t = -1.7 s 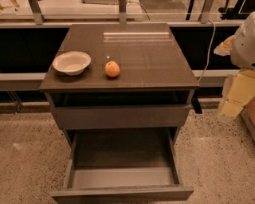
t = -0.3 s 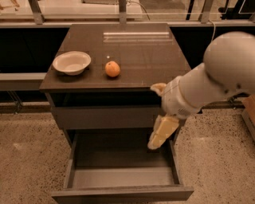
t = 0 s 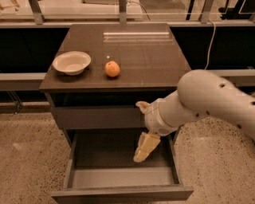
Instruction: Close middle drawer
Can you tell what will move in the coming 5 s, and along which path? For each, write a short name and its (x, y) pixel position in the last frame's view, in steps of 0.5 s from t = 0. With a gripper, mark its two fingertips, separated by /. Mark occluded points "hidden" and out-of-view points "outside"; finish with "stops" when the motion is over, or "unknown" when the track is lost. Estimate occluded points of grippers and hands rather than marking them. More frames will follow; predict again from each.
gray drawer: (122, 164) (122, 164) (122, 164) (122, 164) (122, 164) (122, 164) (122, 164) (122, 164) (122, 164) (122, 158) (122, 151)
robot gripper: (136, 104)/(136, 161) (129, 115)/(123, 165) (126, 124)/(119, 172) (125, 132)/(120, 180) (123, 140)/(121, 188) (122, 149)/(121, 196) (121, 158)/(121, 202) (121, 165)/(119, 202) (119, 174)/(116, 197) (119, 169)/(116, 189) (119, 160)/(116, 180)

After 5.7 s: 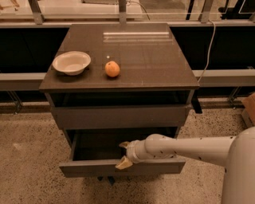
gray drawer: (122, 141) (122, 136) (122, 134) (122, 134) (122, 134) (122, 134) (122, 134) (122, 132) (122, 128) (122, 123) (122, 121)
robot gripper: (119, 145)/(116, 167) (119, 139)/(115, 161) (116, 140)/(112, 164) (111, 156)/(109, 169) (109, 173)/(109, 175) (108, 176)/(108, 178) (108, 173)/(108, 175) (110, 166)/(110, 168) (110, 161)/(110, 164) (110, 155)/(110, 157) (110, 153)/(110, 155)

